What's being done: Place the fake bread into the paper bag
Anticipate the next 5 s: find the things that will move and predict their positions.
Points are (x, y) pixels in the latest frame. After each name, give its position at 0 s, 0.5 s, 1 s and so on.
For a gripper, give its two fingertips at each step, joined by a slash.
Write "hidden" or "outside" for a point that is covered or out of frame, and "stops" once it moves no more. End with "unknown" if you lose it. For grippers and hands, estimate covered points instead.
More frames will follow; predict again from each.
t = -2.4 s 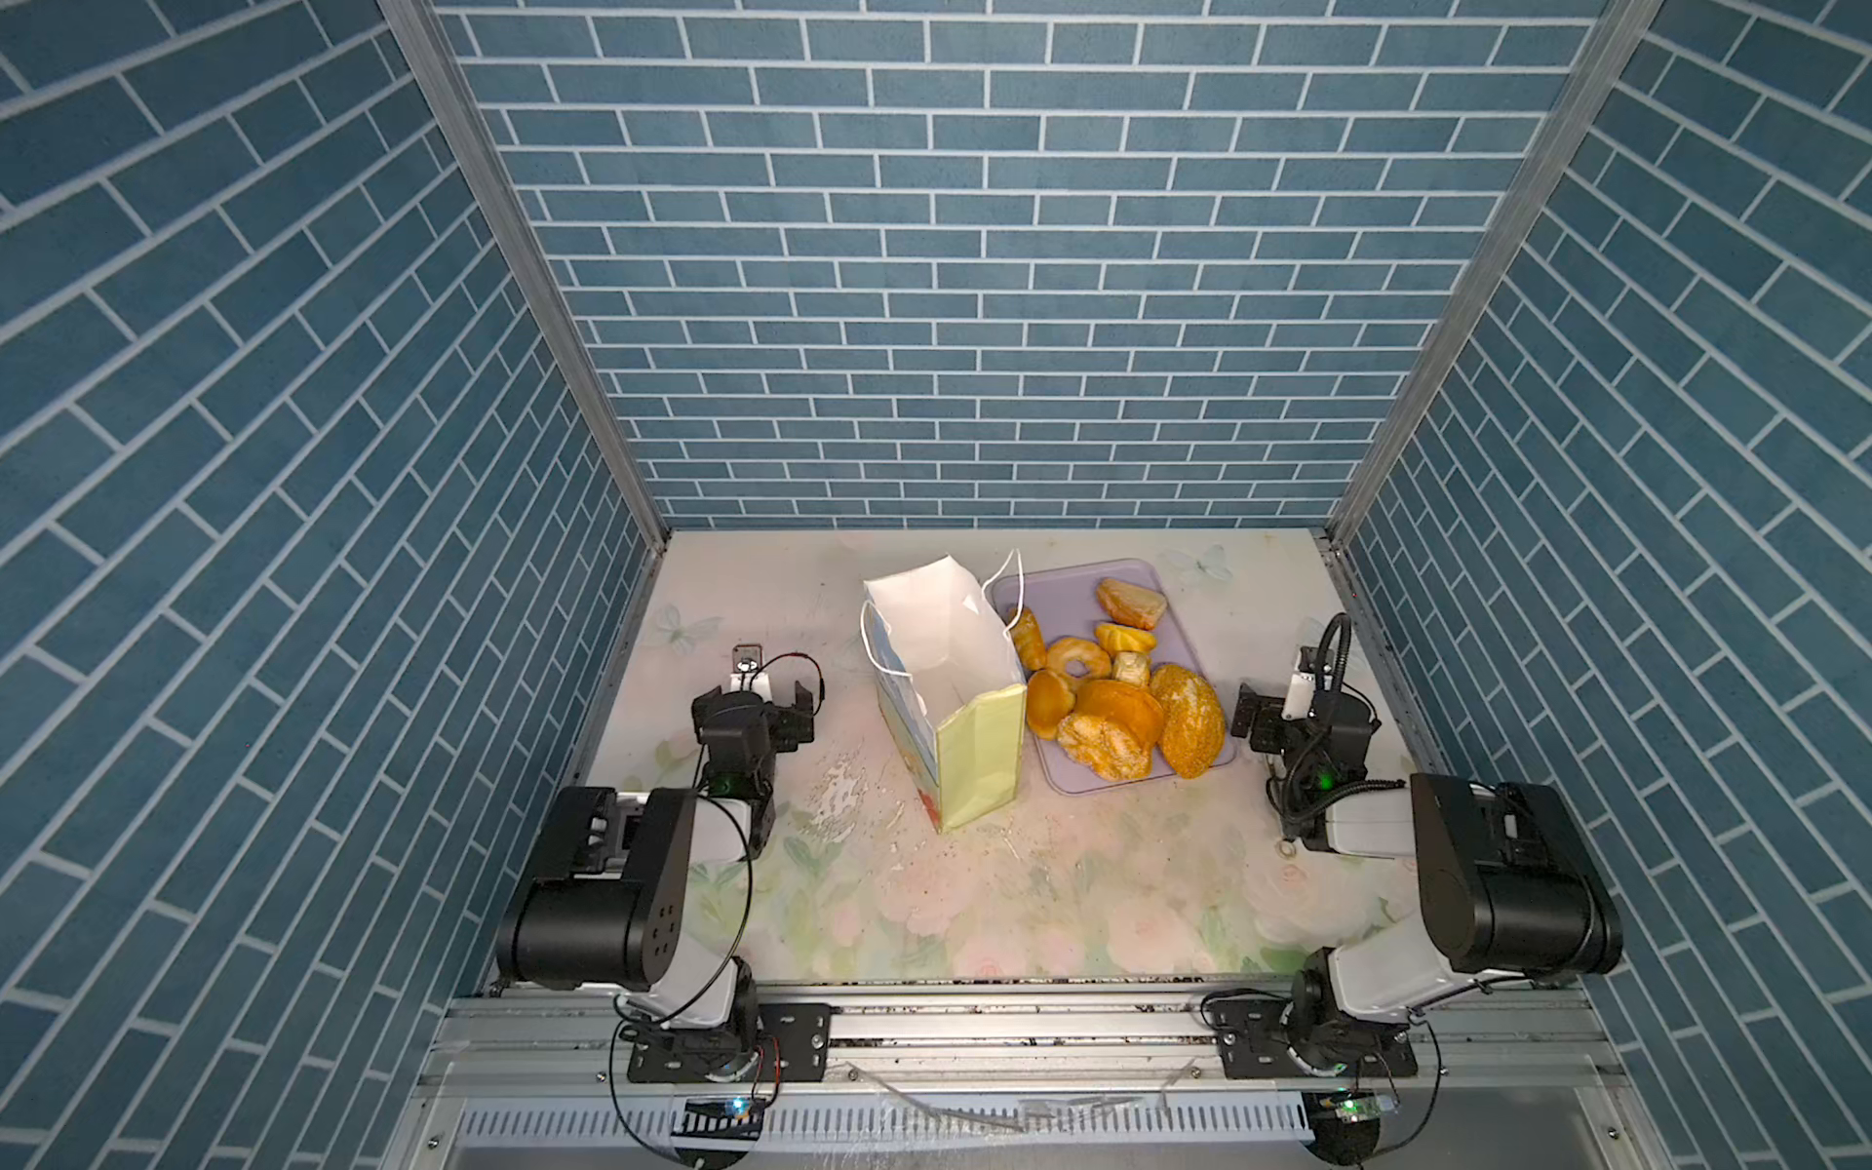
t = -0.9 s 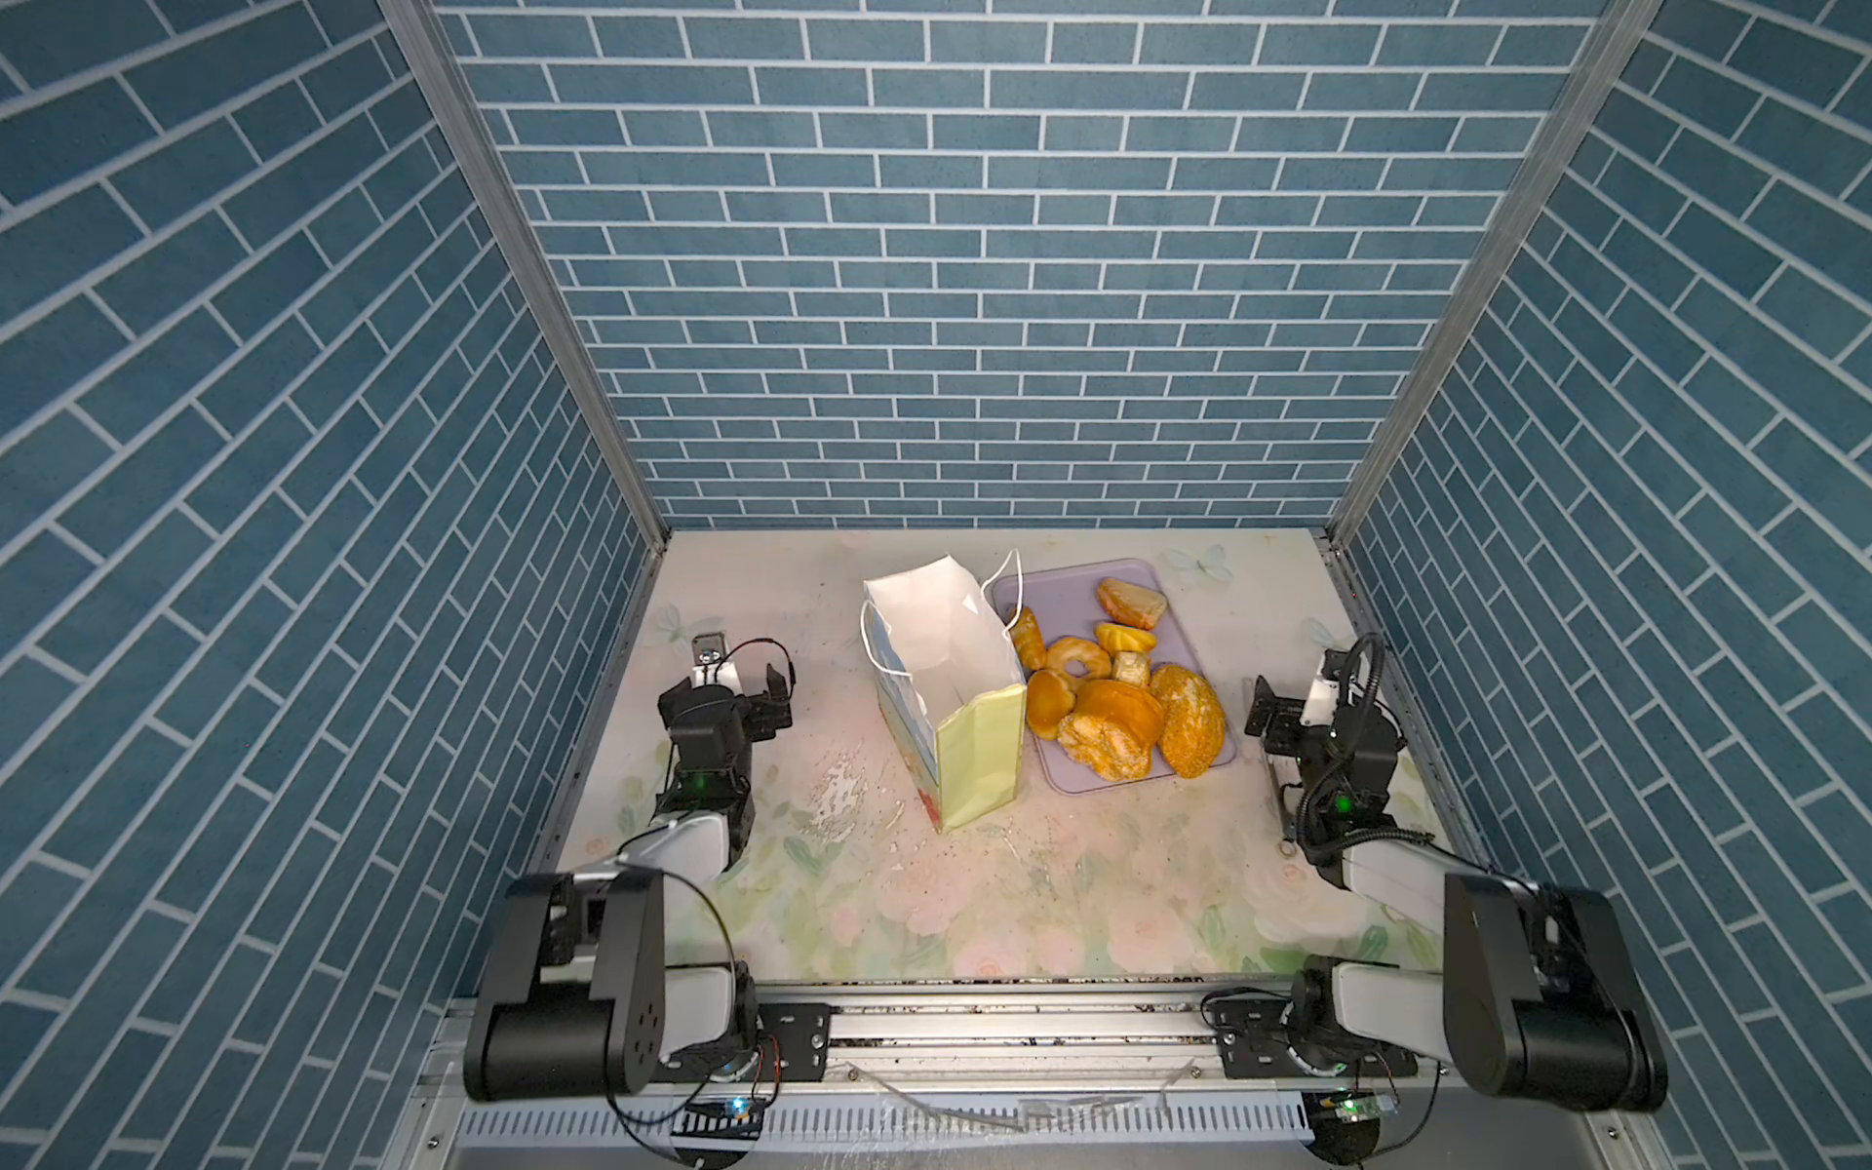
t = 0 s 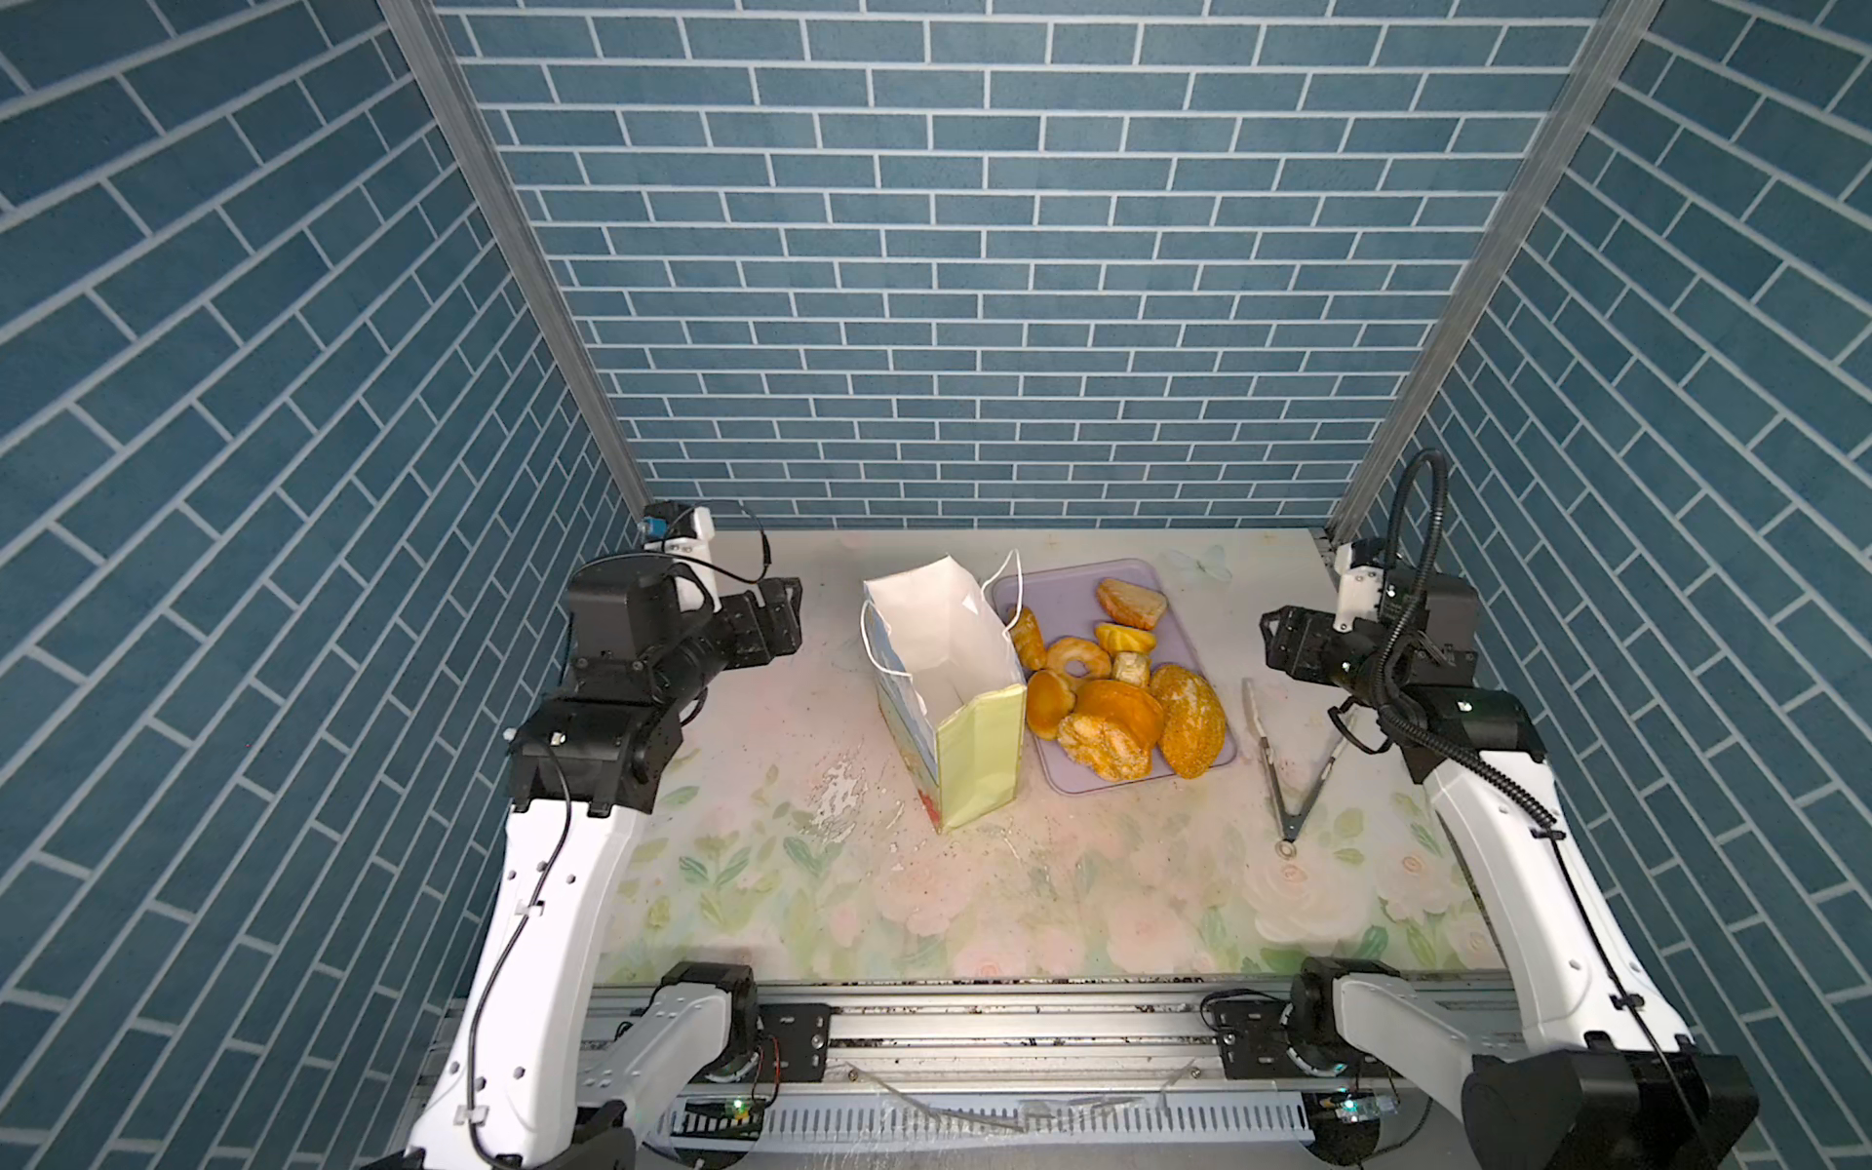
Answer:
paper bag with white handles: (948, 690) (948, 690) (948, 690) (936, 676) (936, 673) (895, 682) (895, 682) (901, 679) (912, 674) (933, 660) (939, 655)
robot's left gripper: (721, 597)/(797, 585) (805, 573)/(880, 576) (861, 621)/(883, 622) (878, 572)/(879, 572) (866, 572)/(876, 572) (812, 574)/(857, 573) (790, 585)/(839, 583) (800, 605)/(823, 604) (839, 586)/(840, 586) (858, 567)/(859, 567) (848, 568)/(876, 566)
robot's right gripper: (1263, 620)/(1322, 632) (1161, 617)/(1216, 614) (1101, 638)/(1152, 626) (1061, 633)/(1108, 616) (1058, 628)/(1108, 614) (1019, 605)/(1071, 593) (967, 589)/(1014, 576) (931, 582)/(959, 576) (965, 563)/(967, 563) (1003, 557)/(1004, 557) (1001, 570)/(1030, 563)

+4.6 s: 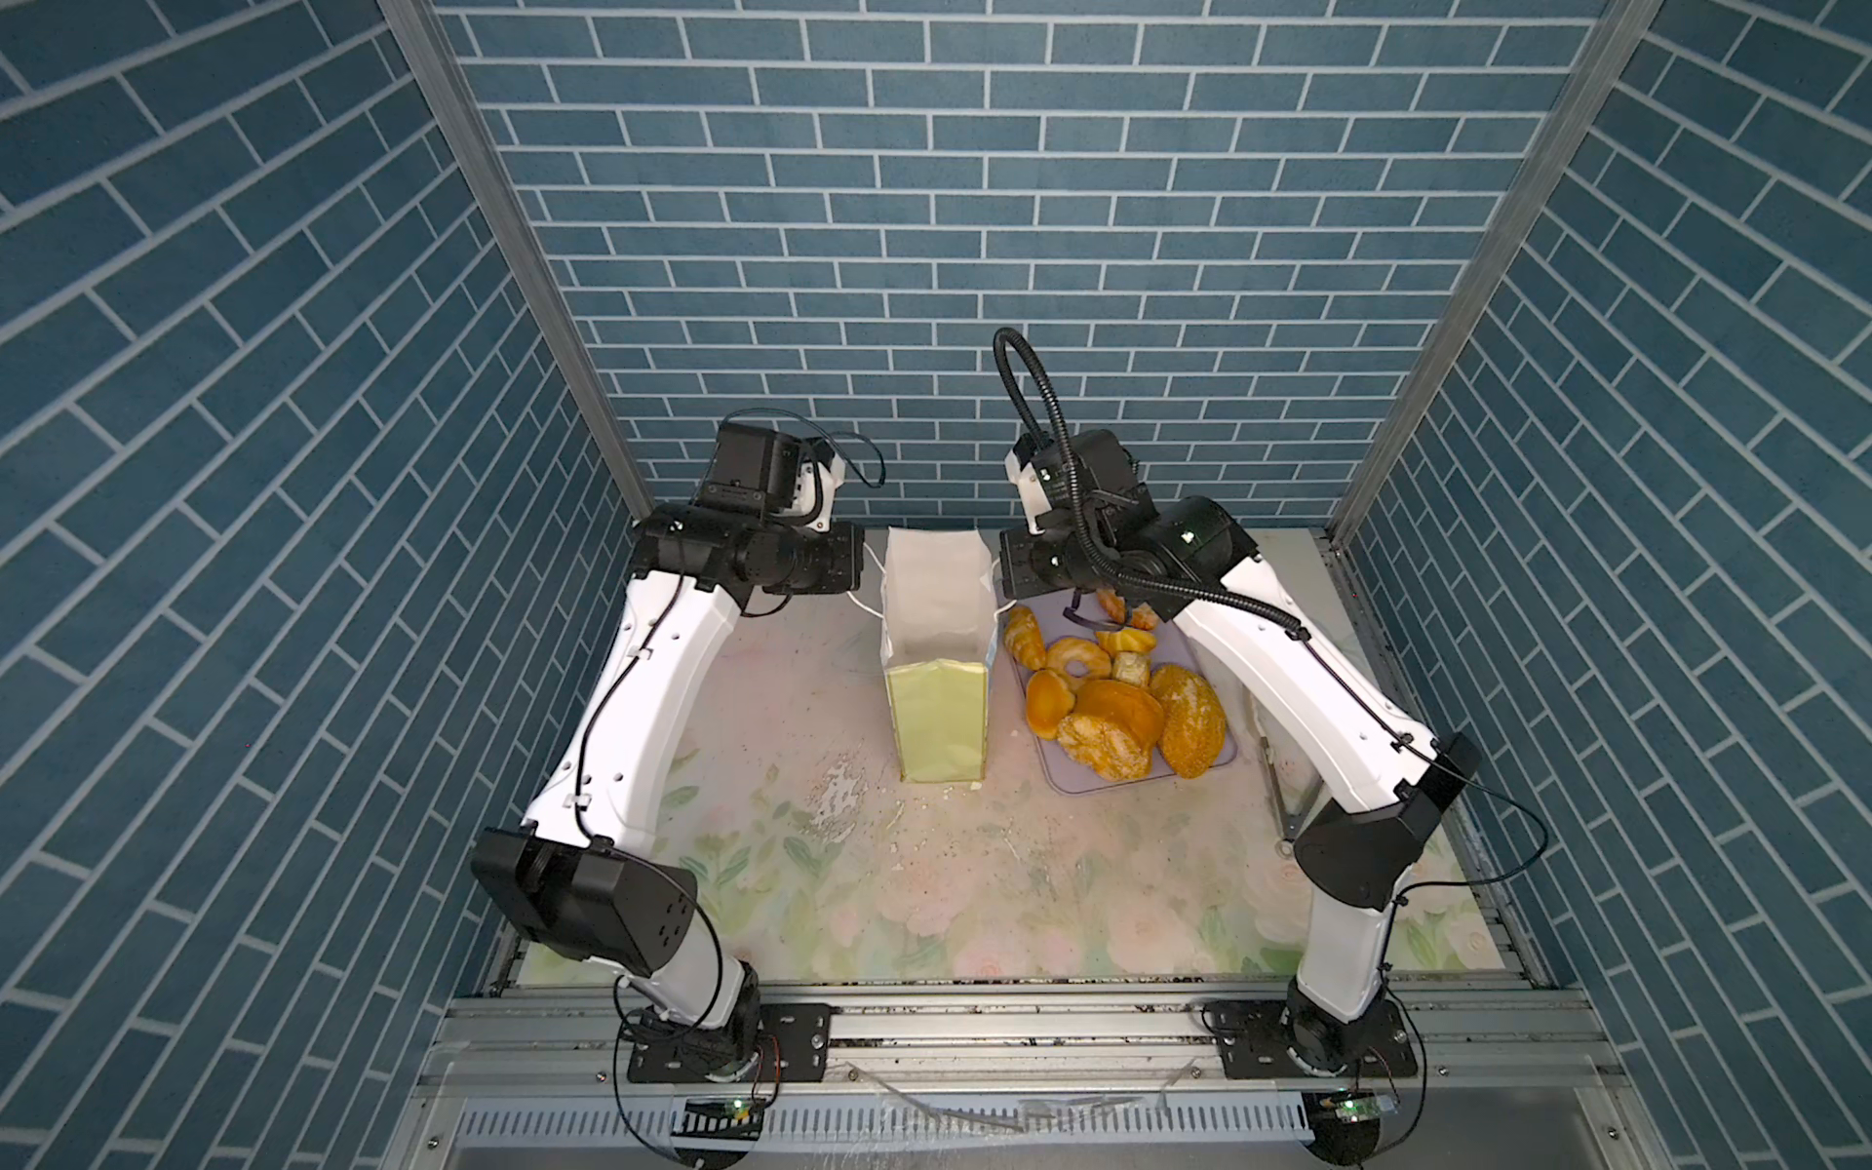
metal tongs with white tips: (1293, 763) (1293, 763) (1293, 763) (1293, 763) (1293, 763) (1293, 763) (1293, 763) (1291, 749) (1283, 715) stops
robot's left gripper: (861, 564)/(862, 564) (839, 570)/(879, 567) (802, 584)/(853, 580) (783, 592)/(842, 581) (772, 601)/(839, 586) (781, 589)/(846, 576) (769, 577)/(838, 566) stops
robot's right gripper: (1008, 556)/(1009, 555) (1001, 575)/(1048, 563) (1111, 554)/(1199, 537) (1245, 691)/(1336, 697) (1274, 773)/(1360, 792) (1277, 801)/(1356, 829) (1262, 793)/(1325, 817) (1266, 762)/(1311, 779) (1263, 736)/(1303, 747) stops

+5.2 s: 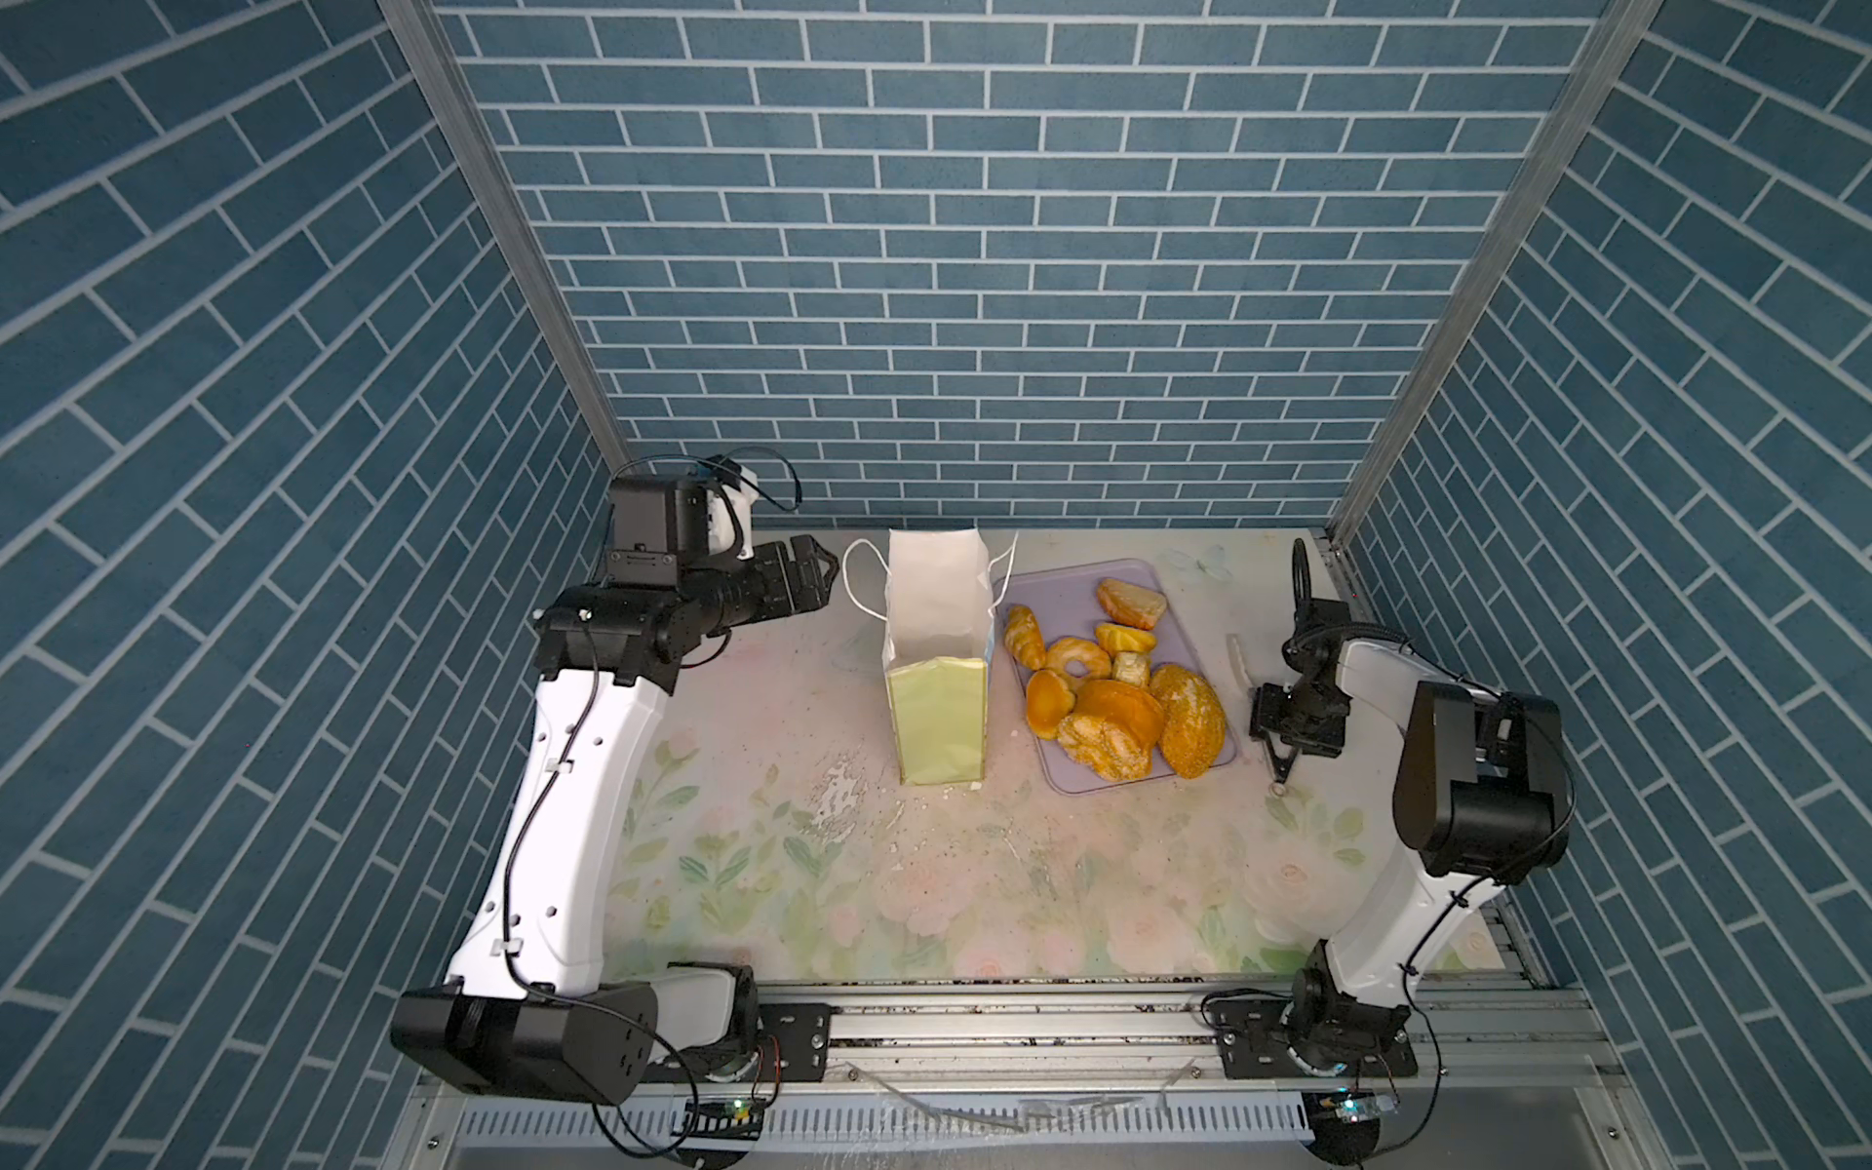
metal tongs with white tips: (1272, 708) (1274, 708) (1280, 703) (1281, 695) (1284, 670) (1237, 620) (1186, 597) (1164, 601) stops
robot's right gripper: (1255, 738)/(1301, 750) (1255, 738)/(1300, 749) (1265, 739)/(1298, 746) (1272, 720)/(1310, 728) (1283, 694)/(1323, 701) (1244, 642)/(1284, 641) (1187, 611)/(1225, 608) (1161, 616)/(1198, 613) (1149, 630)/(1181, 628) stops

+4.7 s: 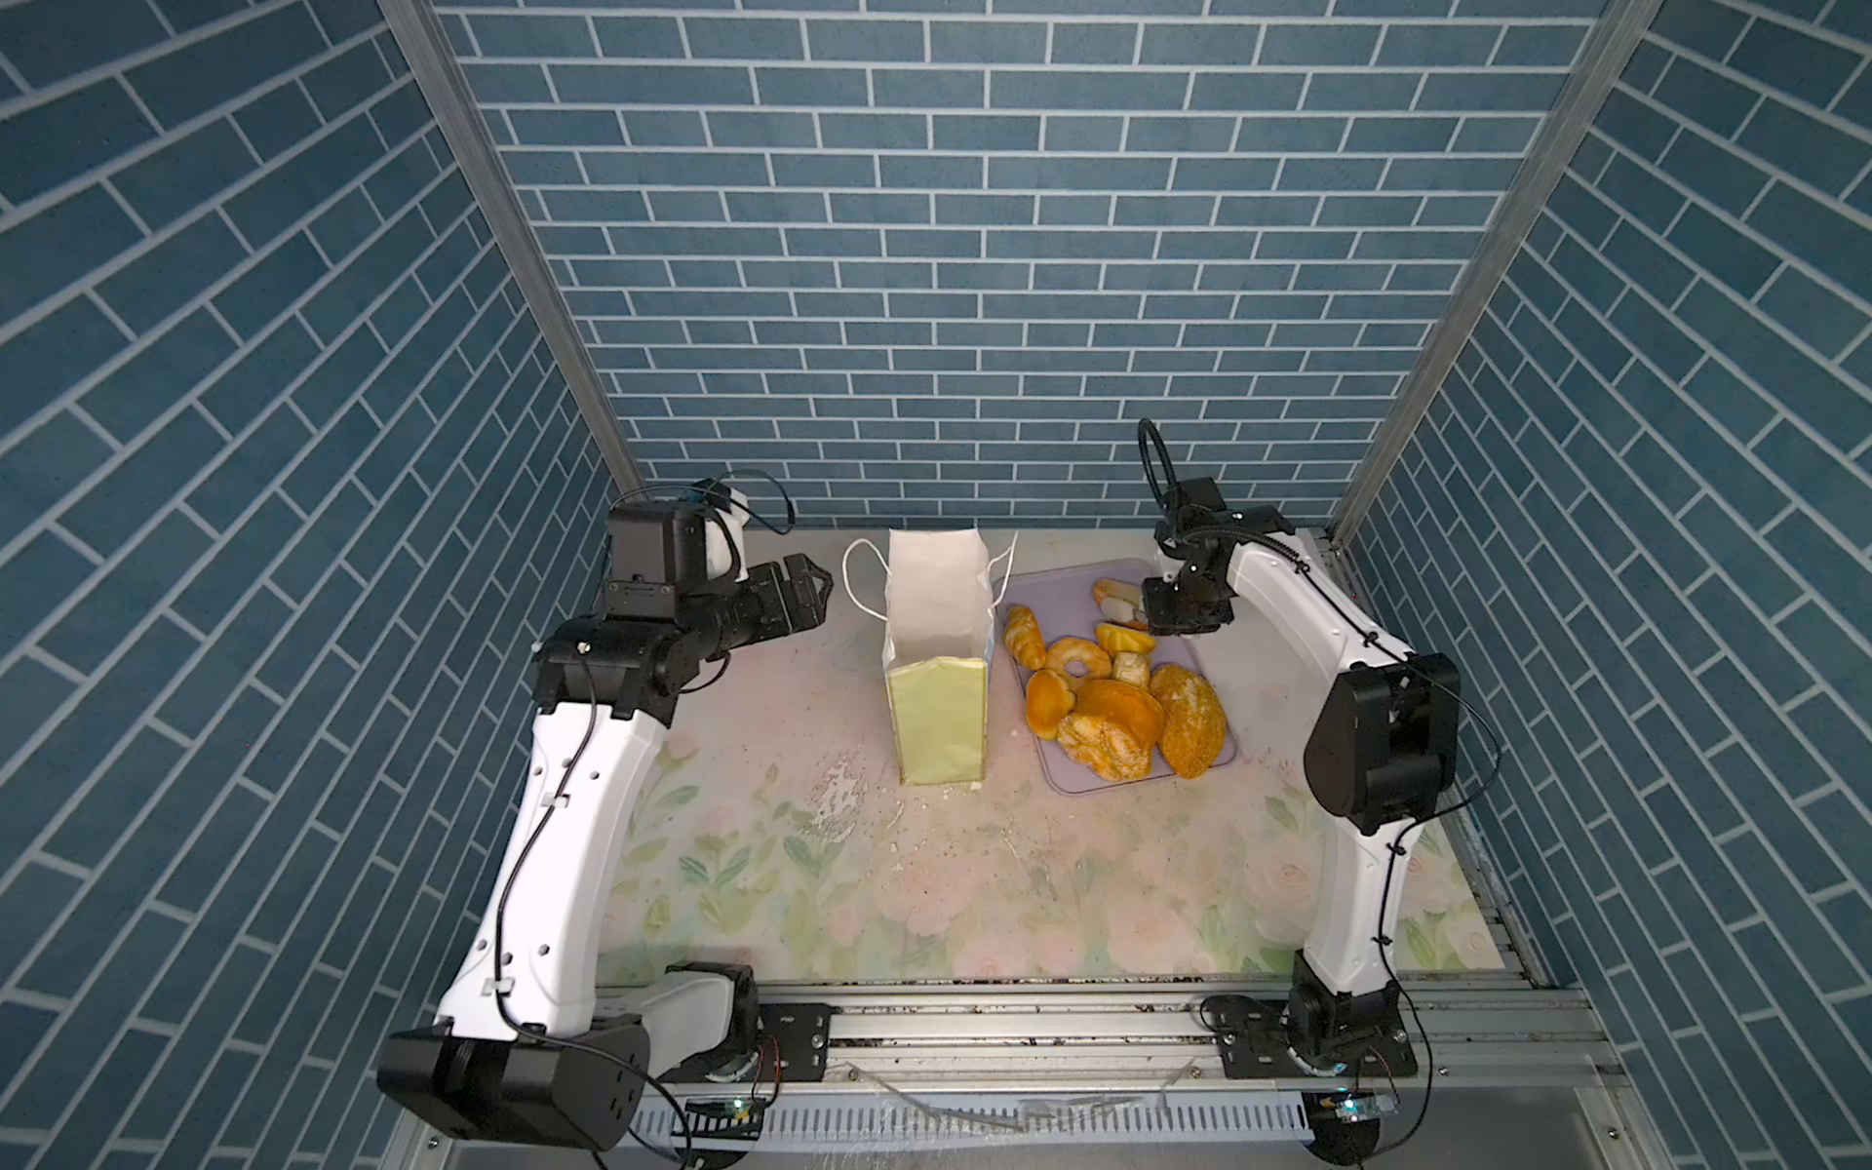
metal tongs with white tips: (1155, 611) (1152, 594) (1140, 559) (1129, 524) (1027, 567) (994, 609) (1001, 585) (1062, 528) (1199, 611) (1175, 627) (1109, 614)
oblong crusty bread piece: (1123, 600) (1111, 570) (1091, 518) (1071, 465) (960, 514) (938, 563) hidden hidden hidden hidden hidden
robot's left gripper: (762, 598)/(829, 580) (765, 588)/(832, 571) (767, 584)/(834, 567) (809, 575)/(867, 563) (843, 578)/(856, 574) (843, 582)/(844, 582) stops
robot's right gripper: (1150, 630)/(1175, 628) (1153, 621)/(1177, 617) (1154, 599)/(1178, 593) (1138, 552)/(1163, 543) (1047, 577)/(1070, 561) (1020, 640)/(1043, 623) (1006, 614)/(1047, 588) (1067, 559)/(1112, 538) (1211, 637)/(1259, 631) (1184, 684)/(1226, 680) (1109, 635)/(1146, 628)

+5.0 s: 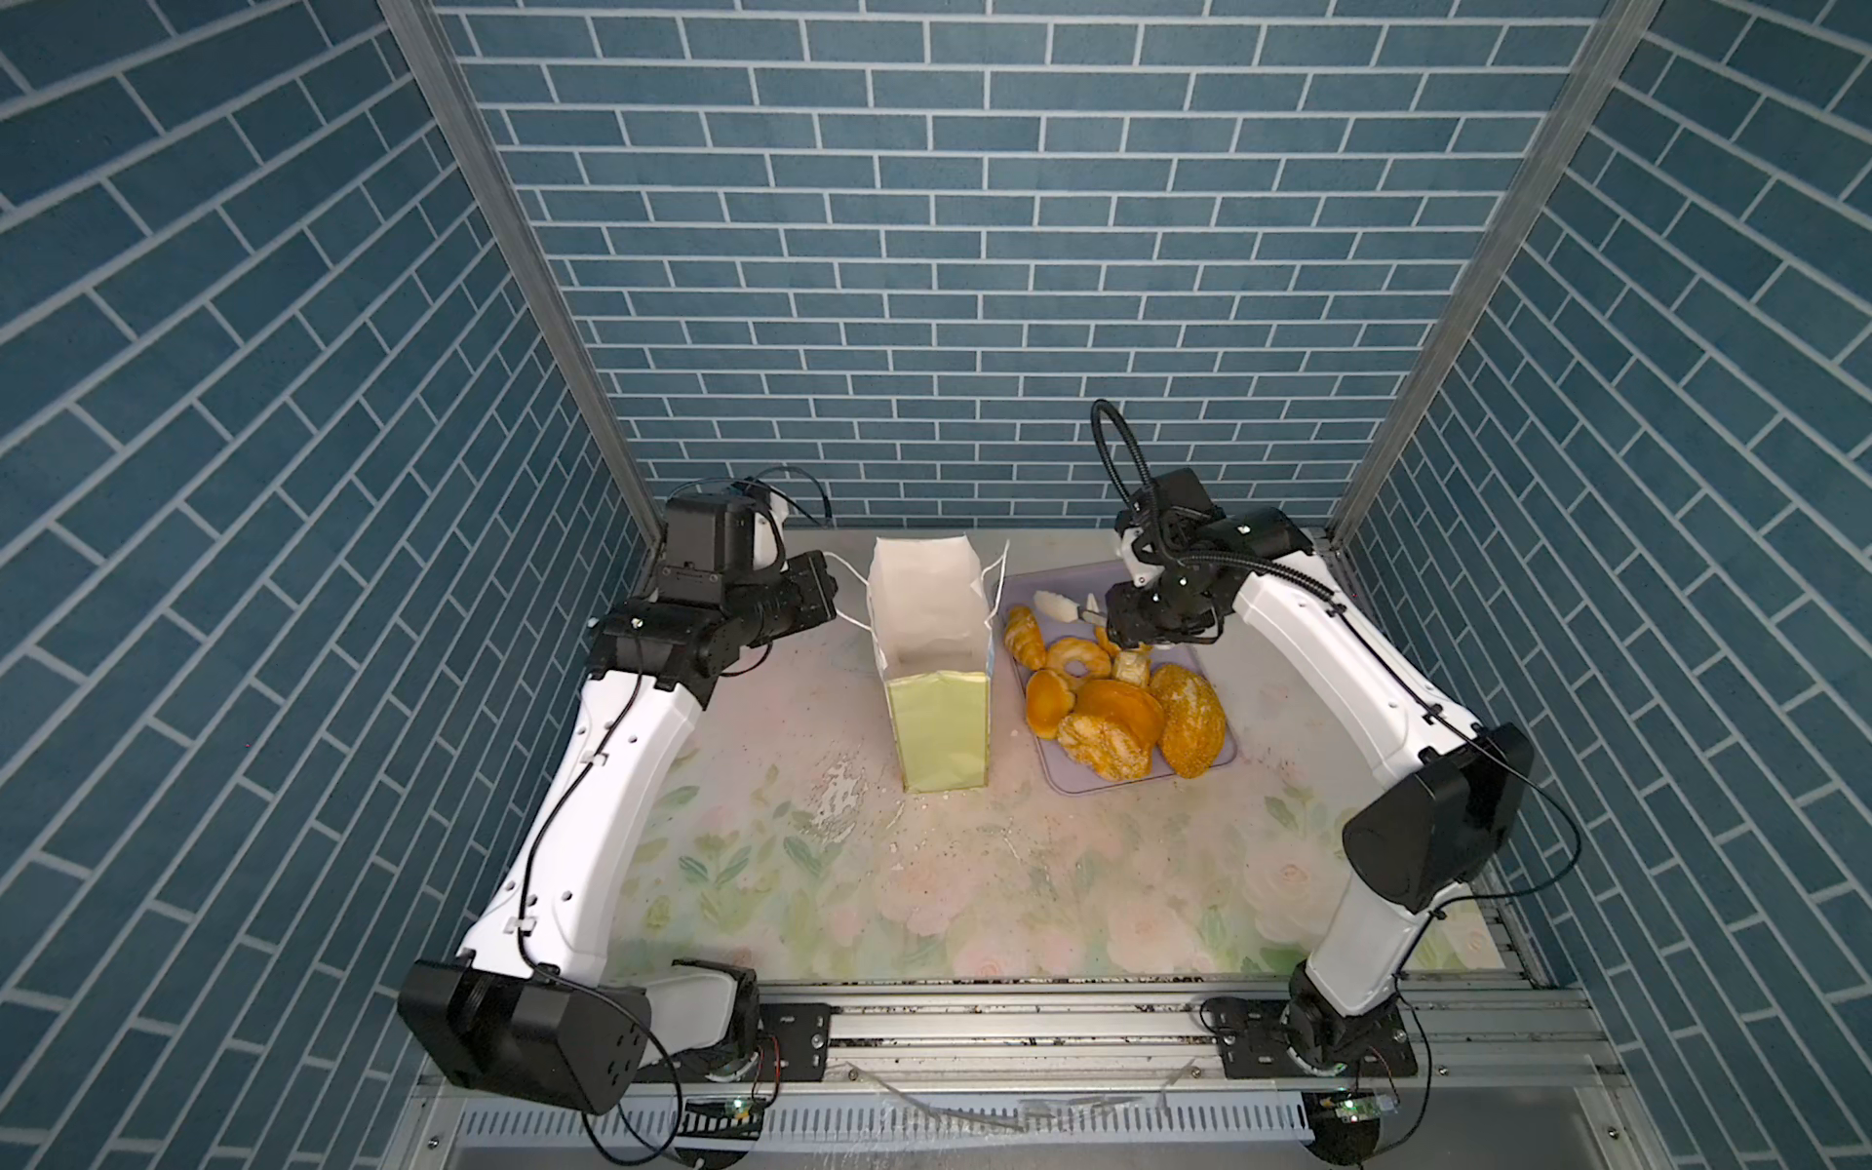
metal tongs with white tips: (1109, 614) (1059, 641) (1062, 638) (1116, 544) (1071, 515) (1014, 571) (981, 596) (986, 572) (1152, 551) (1179, 575) (1168, 609)
golden croissant: (1024, 638) (1024, 638) (1027, 632) (1074, 508) (1006, 456) (950, 531) (914, 601) (910, 663) stops
robot's right gripper: (1109, 635)/(1146, 628) (1057, 658)/(1084, 650) (1067, 653)/(1084, 647) (1137, 569)/(1157, 564) (1092, 544)/(1111, 532) (1004, 613)/(1020, 598) (988, 641)/(1010, 619) (989, 598)/(1019, 572) (1171, 563)/(1209, 552) (1201, 645)/(1237, 643) (1179, 656)/(1215, 653)

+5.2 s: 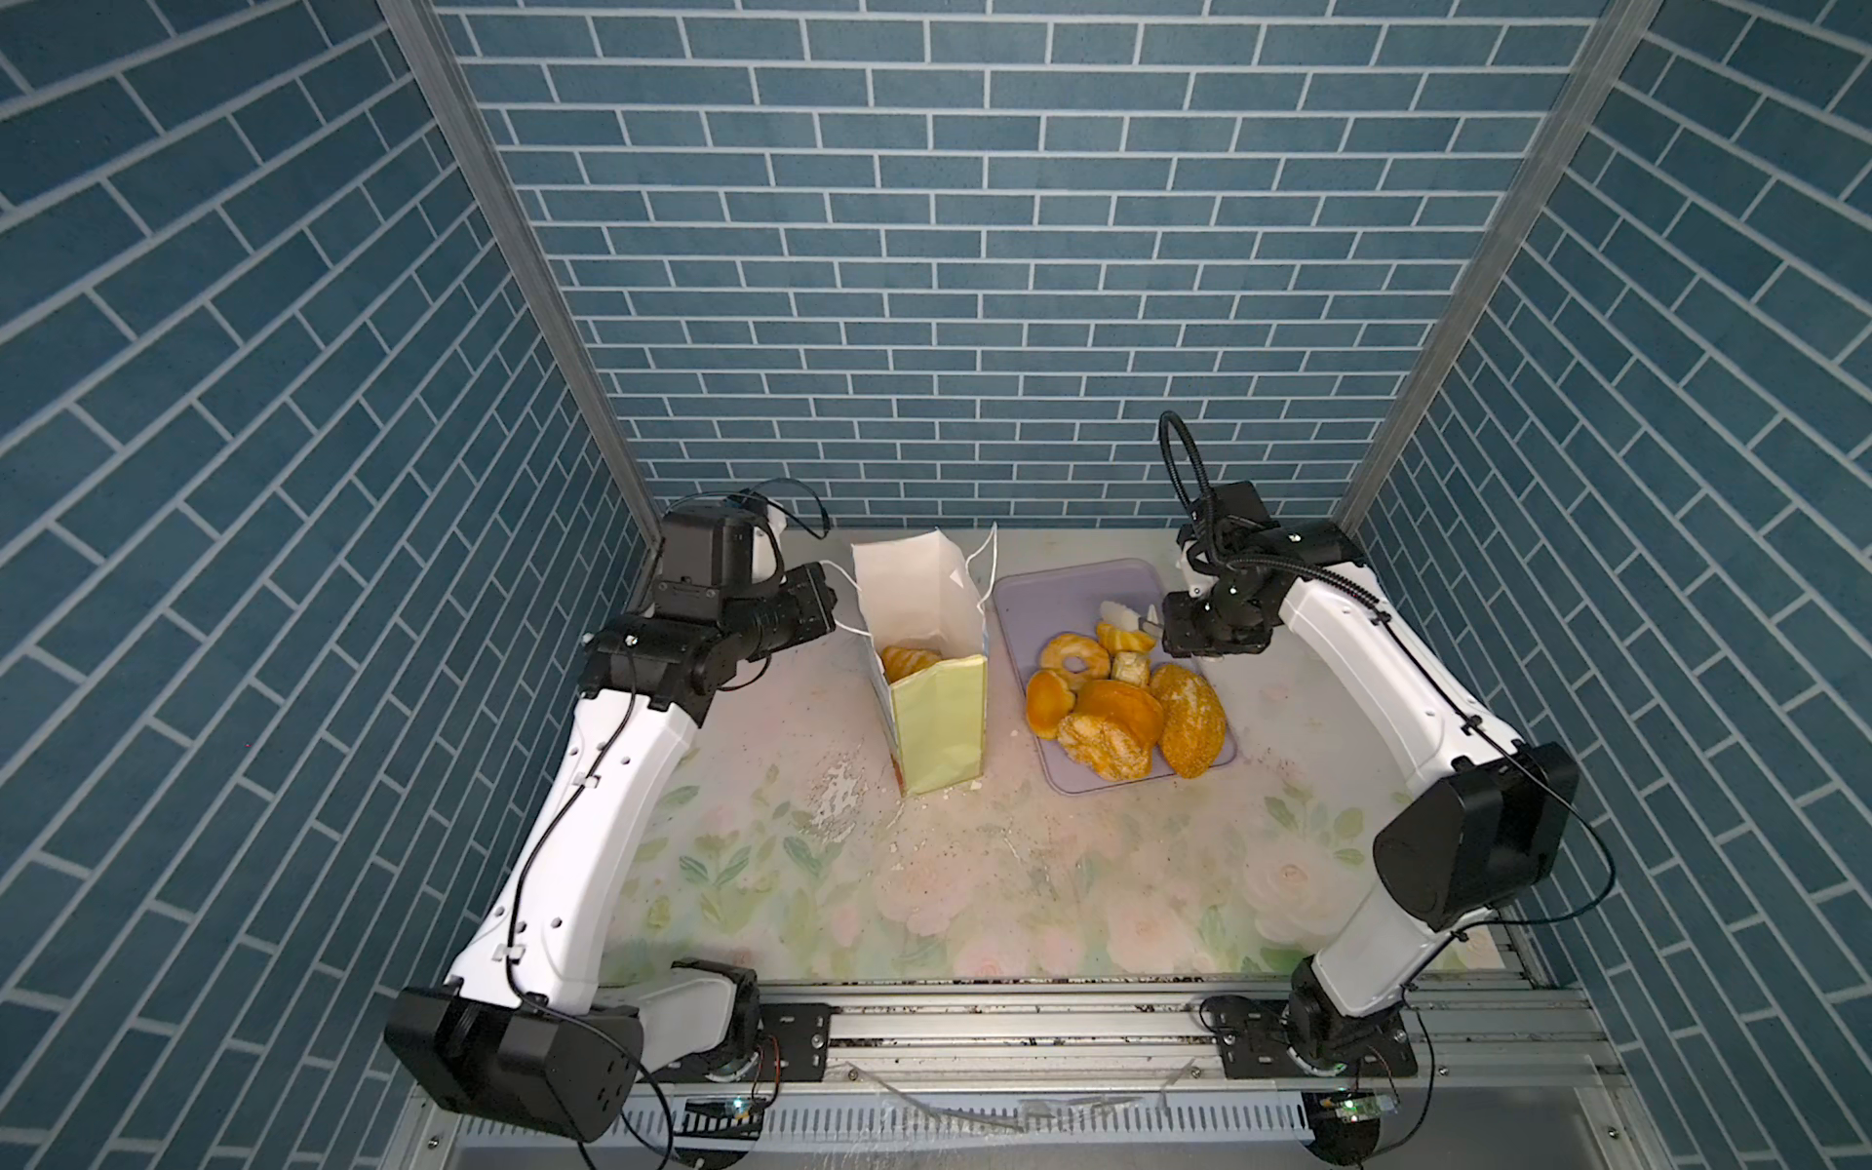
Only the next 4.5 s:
metal tongs with white tips: (1164, 623) (1152, 632) (1156, 625) (1171, 599) (1154, 545) (1102, 499) (1031, 524) (988, 577) stops
small yellow bread roll: (1126, 638) (1126, 637) (1126, 627) (1130, 593) (1102, 516) (1034, 455) (955, 489) (921, 571) (928, 607) (936, 643)
robot's right gripper: (1168, 646)/(1203, 643) (1156, 658)/(1182, 655) (1159, 654)/(1180, 650) (1175, 627)/(1195, 624) (1192, 560)/(1213, 556) (1129, 515)/(1148, 506) (1040, 559)/(1056, 548) (1010, 613)/(1024, 600) (1005, 626)/(1028, 606) (1010, 606)/(1039, 582)

